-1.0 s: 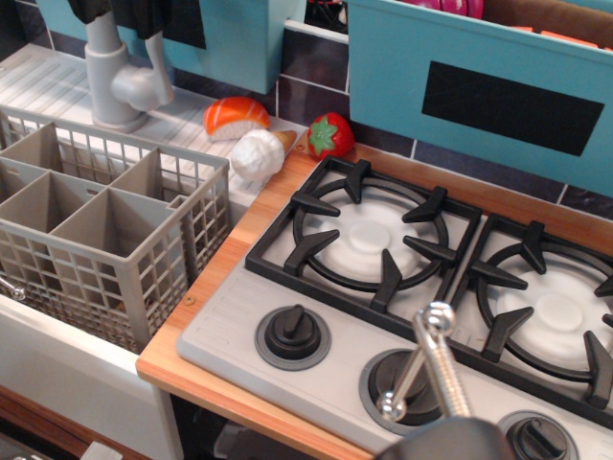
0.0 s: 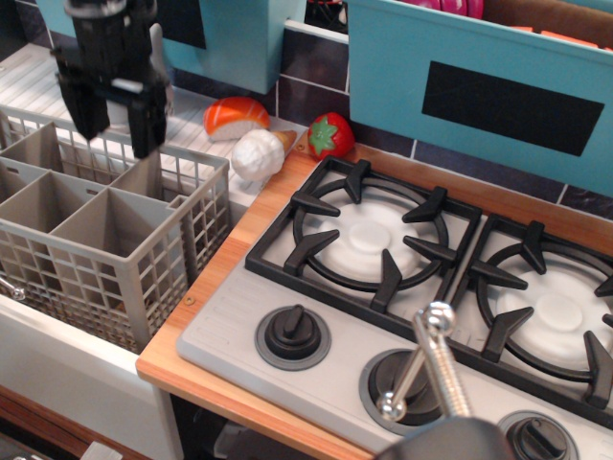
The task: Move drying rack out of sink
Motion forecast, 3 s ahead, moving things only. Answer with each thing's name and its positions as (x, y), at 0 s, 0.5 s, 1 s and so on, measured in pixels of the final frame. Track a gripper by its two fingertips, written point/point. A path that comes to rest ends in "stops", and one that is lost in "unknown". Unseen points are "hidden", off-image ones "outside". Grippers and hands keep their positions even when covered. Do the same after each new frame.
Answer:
gray plastic drying rack: (96, 228) (96, 228) (96, 228) (96, 228) (98, 206) (152, 177) (206, 149)
black robot gripper: (91, 138)/(144, 157) (105, 175)/(158, 192) (117, 187)/(167, 204) (128, 192)/(155, 201) (131, 161)/(146, 166) (207, 115)/(223, 120) (283, 69)/(301, 75)

